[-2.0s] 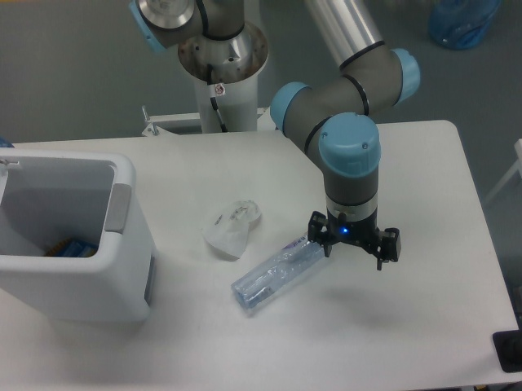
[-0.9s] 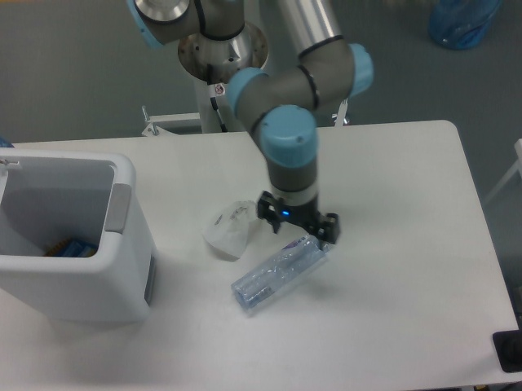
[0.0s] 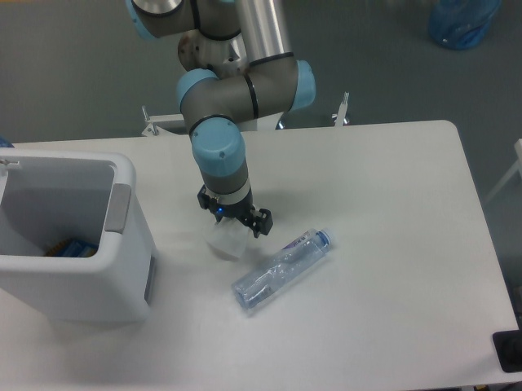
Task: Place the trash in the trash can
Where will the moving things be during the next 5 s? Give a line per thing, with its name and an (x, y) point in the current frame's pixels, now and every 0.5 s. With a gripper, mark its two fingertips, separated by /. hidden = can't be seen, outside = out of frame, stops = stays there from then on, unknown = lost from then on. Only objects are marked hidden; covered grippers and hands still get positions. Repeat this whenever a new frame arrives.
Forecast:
crumpled white wrapper: (232, 230) (240, 237) (245, 247) (230, 270) (185, 266) (145, 259) (104, 251) (73, 246) stops
gripper: (259, 232)/(221, 217) (245, 230)/(245, 230) (249, 233)/(249, 233) (234, 258)/(234, 258) (203, 252)/(203, 252) (88, 219)/(68, 210) (107, 213)/(39, 182) (188, 243)/(127, 215) (280, 266)/(228, 243) (309, 277)/(262, 260) (292, 285)/(251, 267)

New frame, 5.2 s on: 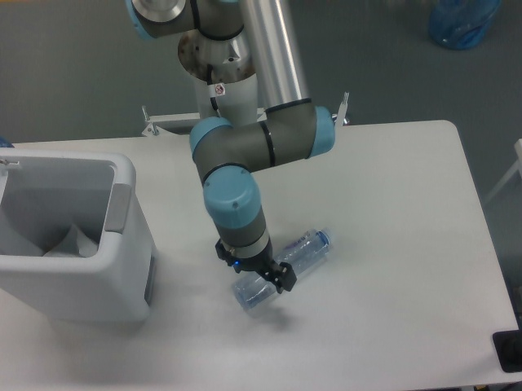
clear plastic bottle: (282, 270) (283, 269) (285, 269) (287, 272) (268, 286) (238, 304) (184, 275) (121, 242) (54, 222) (33, 214) (40, 212)
gripper: (282, 288)/(243, 269) (270, 310)/(233, 289) (271, 310)/(241, 295) (262, 308)/(250, 302) (267, 325)/(257, 322) (235, 323)/(220, 319) (173, 283)/(154, 273) (116, 251)/(96, 239) (31, 231)/(9, 215) (13, 240)/outside (60, 224)/(3, 171)

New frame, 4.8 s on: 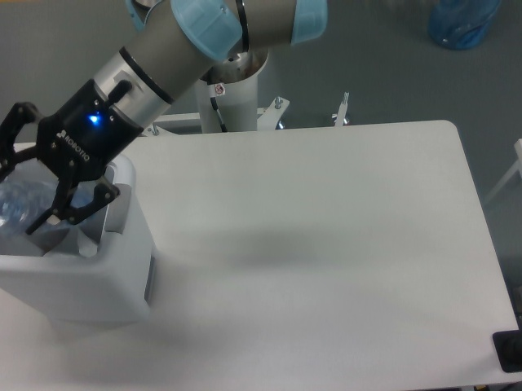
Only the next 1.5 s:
clear plastic bottle: (34, 206) (48, 220) (61, 234) (72, 245)
gripper: (29, 227)/outside (122, 230)/(62, 182) (261, 272)/(197, 234) (377, 293)/(321, 278)

